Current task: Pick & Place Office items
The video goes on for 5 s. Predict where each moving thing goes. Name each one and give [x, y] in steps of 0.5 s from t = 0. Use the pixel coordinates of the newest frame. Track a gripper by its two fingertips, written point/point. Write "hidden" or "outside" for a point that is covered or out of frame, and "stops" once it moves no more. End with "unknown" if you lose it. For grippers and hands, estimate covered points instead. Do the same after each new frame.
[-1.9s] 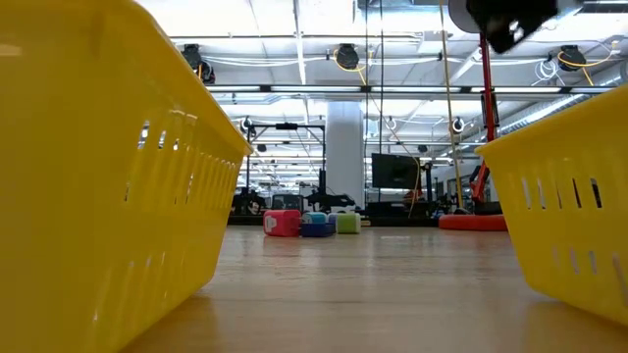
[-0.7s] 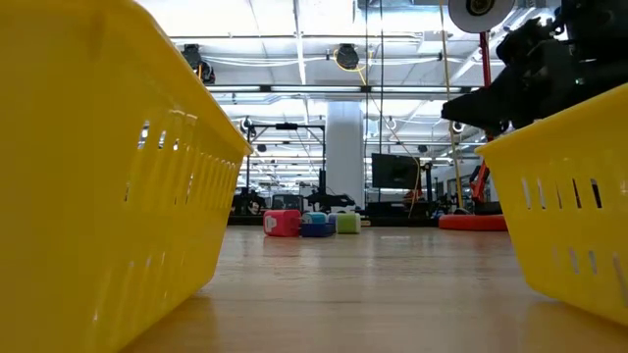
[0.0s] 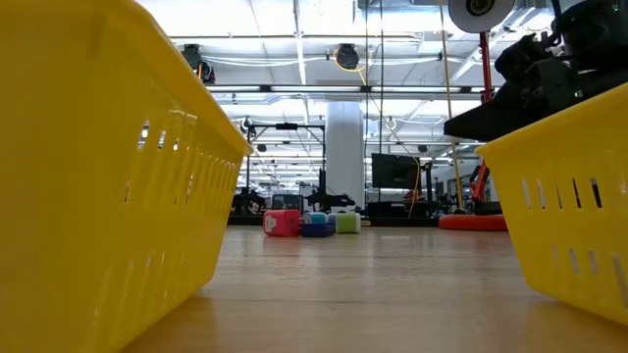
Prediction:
pink pencil sharpener: [282, 223] [282, 223] [282, 223] [284, 223] [287, 211] [289, 156] [287, 95] hidden hidden hidden hidden
left gripper: outside [264, 150]/[250, 151] [285, 214]/[271, 210] [288, 232]/[273, 227] [288, 224]/[274, 220] [289, 169]/[278, 166] [287, 106]/[276, 106] outside outside outside outside
right gripper: [444, 130]/[446, 125] [444, 140]/[444, 133] [446, 141]/[447, 134] [447, 143]/[448, 136] [448, 145]/[449, 138] [448, 147]/[449, 140] [448, 148]/[449, 141] [448, 148]/[449, 141] [447, 152]/[446, 145] [448, 157]/[446, 149] [450, 163]/[448, 155]

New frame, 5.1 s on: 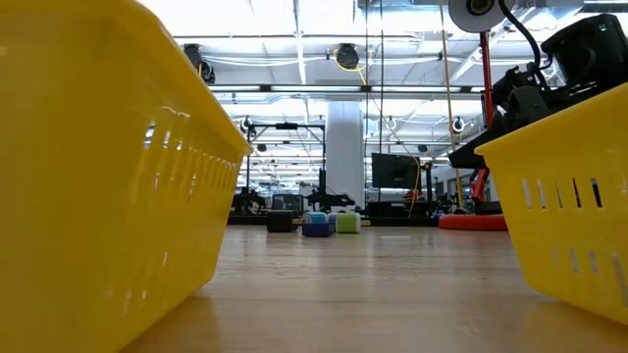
left gripper: outside outside outside [281, 90]/[268, 103] [279, 173]/[264, 176] [284, 198]/[271, 198] [289, 224]/[278, 221] [288, 225]/[279, 222] [288, 227]/[279, 223] [285, 227]/[279, 223] [282, 227]/[277, 223]

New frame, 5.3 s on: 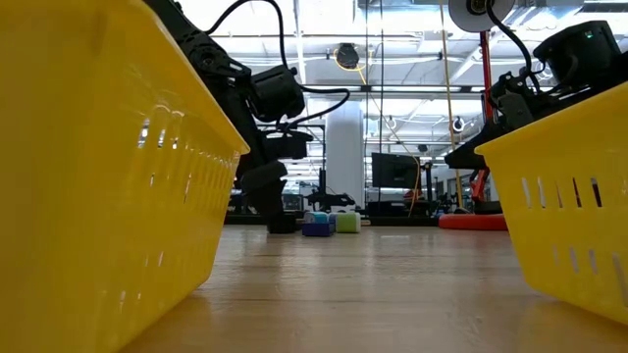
black boxy pencil sharpener: [282, 224] [287, 212] [266, 212] [237, 218] hidden hidden hidden hidden hidden hidden hidden
left gripper: [280, 227]/[276, 223] [288, 217]/[281, 214] [284, 149]/[277, 149] [259, 84]/[254, 87] [199, 173]/[193, 174] [189, 207]/[184, 203] [182, 234]/[177, 227] [142, 173]/[138, 171] outside outside [20, 167]/[6, 167]

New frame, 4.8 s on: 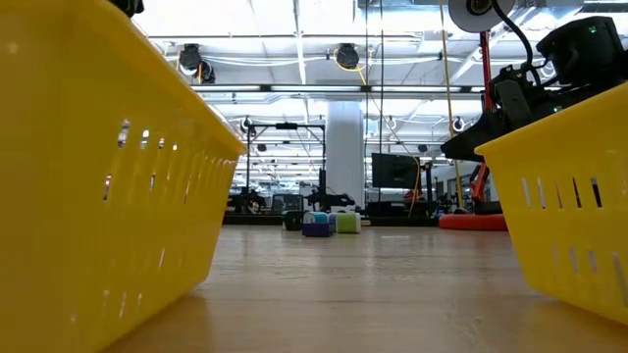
flat dark blue box: [318, 229] [318, 229] [318, 229] [318, 229] [318, 229] [316, 229] [292, 230] [242, 231] [232, 231] stops
yellow plastic basket: [96, 179] [86, 190] stops
left gripper: [20, 167]/[10, 167] [20, 167]/[0, 167] [61, 118]/[33, 122] [259, 28]/[243, 63] [333, 107]/[307, 129] [333, 197]/[310, 203] [301, 221]/[284, 225] [251, 218]/[237, 224] [225, 219]/[209, 222] [219, 225]/[204, 224] [215, 231]/[204, 227]

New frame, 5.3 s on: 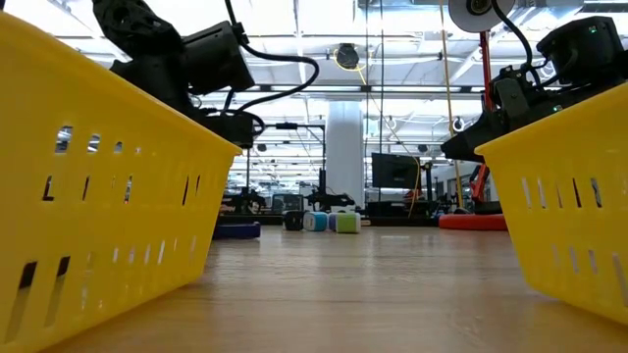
flat dark blue box: [235, 231] [267, 189] [298, 147] [329, 105] [328, 104] [327, 103] [326, 102] hidden hidden hidden hidden
left gripper: [213, 234]/[204, 229] [248, 196]/[241, 190] [283, 157]/[277, 151] [318, 119]/[314, 112] [318, 106]/[312, 100] [319, 93]/[310, 88] [319, 80]/[308, 76] [282, 67]/[276, 72] [246, 53]/[243, 67] [209, 39]/[211, 63] [209, 40]/[211, 64]
right gripper: [444, 154]/[441, 146] [419, 138]/[415, 124] [394, 122]/[390, 102] [370, 106]/[365, 80] [358, 105]/[355, 85] [346, 103]/[344, 89] [335, 102]/[334, 93] [432, 112]/[430, 105] [530, 122]/[527, 116] [626, 132]/[623, 127] [609, 129]/[600, 124]

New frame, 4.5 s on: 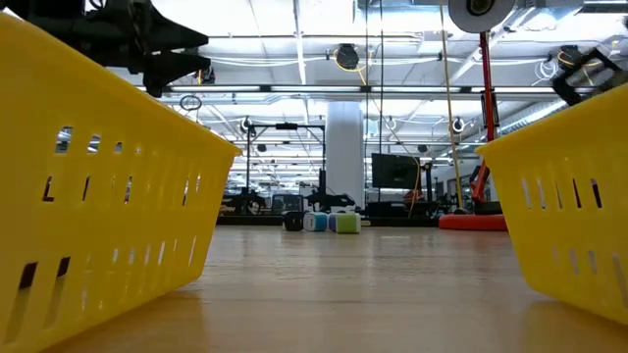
left gripper: [209, 39]/[211, 63] [209, 40]/[211, 64] [210, 40]/[211, 64] [224, 66]/[222, 90] [277, 154]/[260, 160] [297, 198]/[274, 191] [275, 213]/[249, 208] [253, 203]/[242, 199] [281, 213]/[274, 209] [297, 225]/[288, 221] [294, 227]/[287, 223]
right gripper: [626, 132]/[623, 127] [609, 129]/[600, 124] [590, 125]/[578, 120] [500, 119]/[486, 101] [400, 109]/[395, 97] [386, 106]/[383, 96] stops

